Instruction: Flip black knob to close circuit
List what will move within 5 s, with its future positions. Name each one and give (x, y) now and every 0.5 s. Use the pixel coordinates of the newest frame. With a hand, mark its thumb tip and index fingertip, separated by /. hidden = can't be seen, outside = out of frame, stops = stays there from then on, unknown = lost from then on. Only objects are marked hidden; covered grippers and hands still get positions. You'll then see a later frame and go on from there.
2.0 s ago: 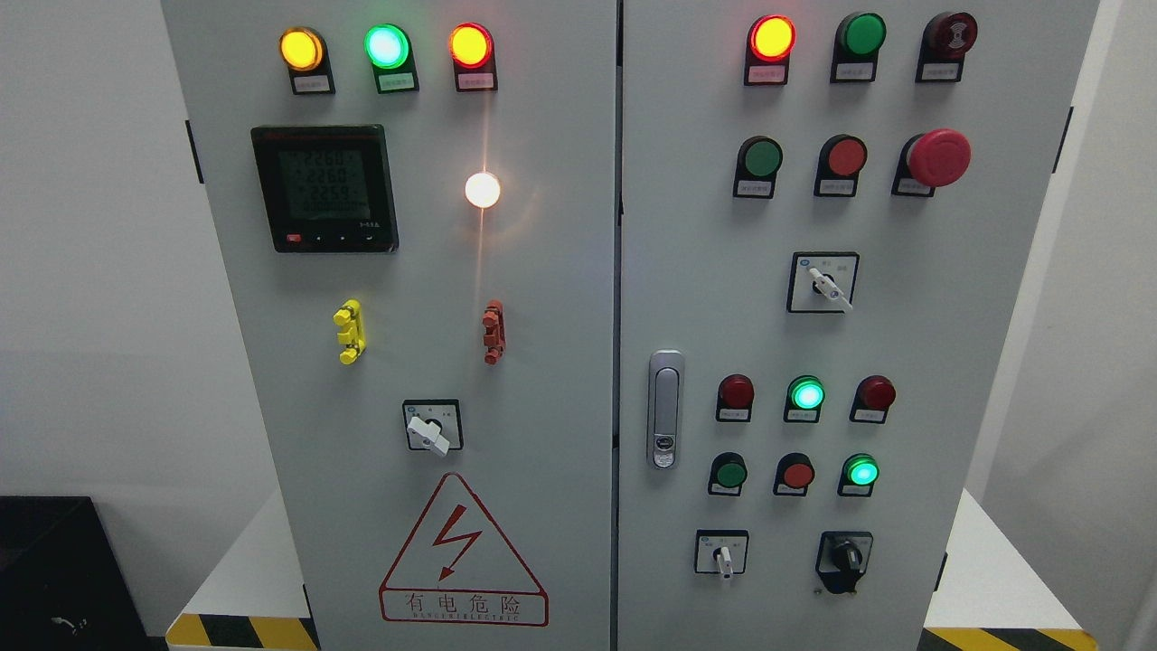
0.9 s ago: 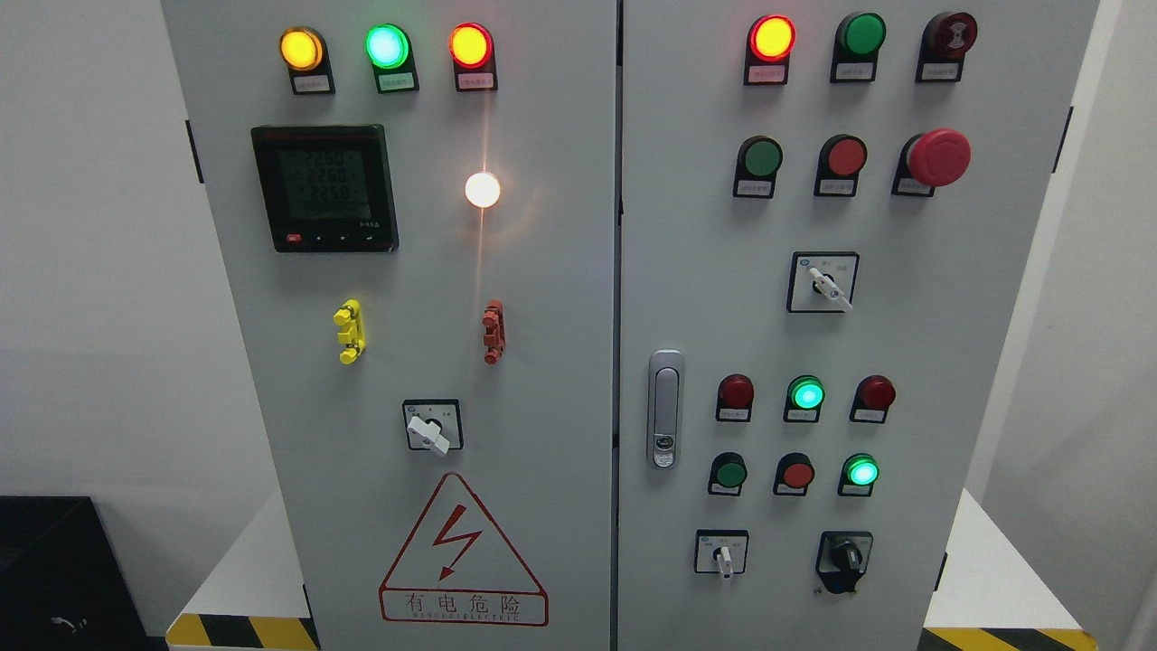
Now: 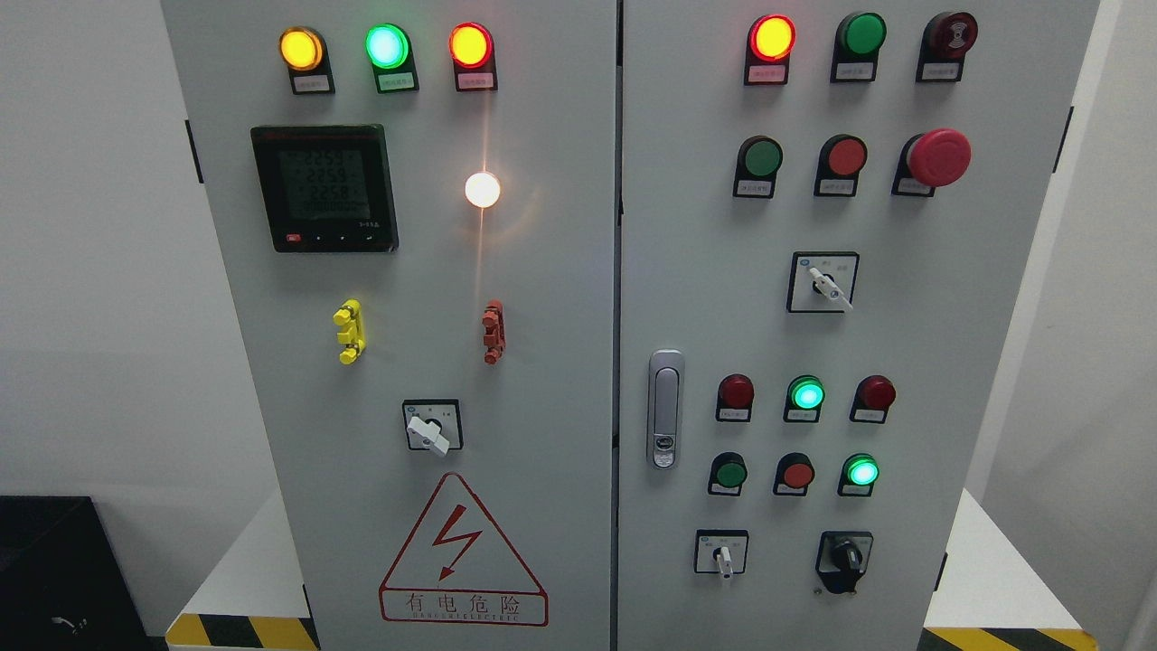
right robot hand: outside outside outside outside outside outside outside (808, 637)/(880, 629) (816, 618)/(887, 611) (823, 599)/(894, 593) (829, 588)/(900, 582)

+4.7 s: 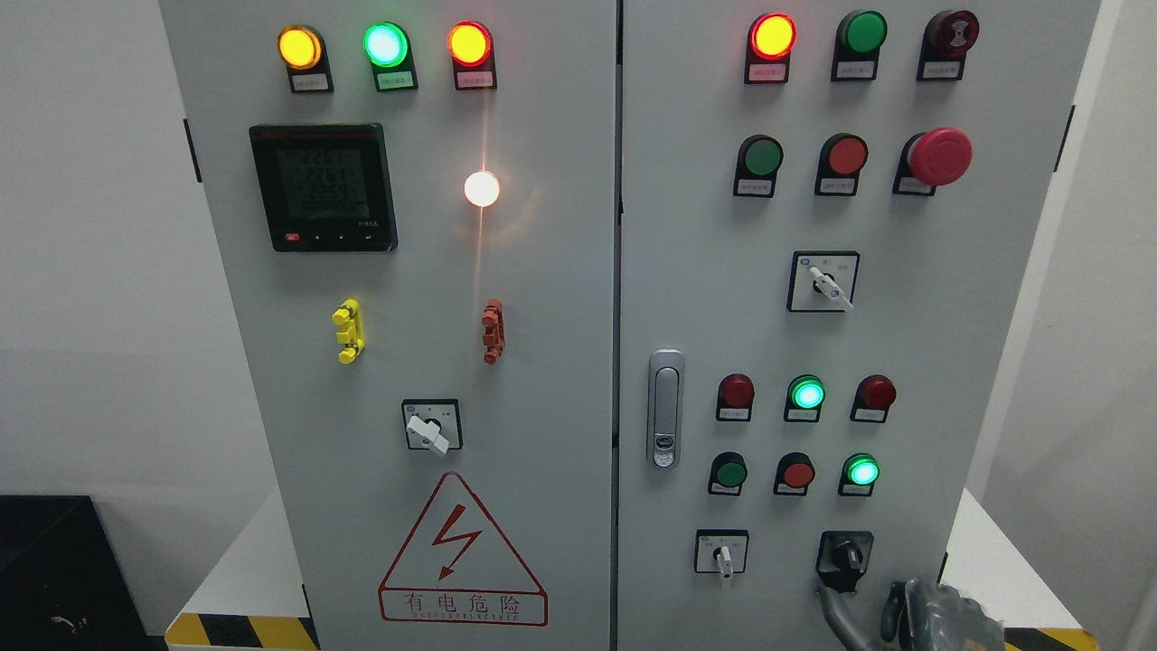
right robot hand: (826, 591)/(897, 586) (831, 586)/(902, 579) (838, 583)/(910, 575) (848, 585)/(920, 574) (855, 586)/(927, 573) (857, 586)/(930, 573) (853, 585)/(928, 576) (839, 585)/(913, 578) (826, 609)/(898, 598) (833, 634)/(882, 630) outside

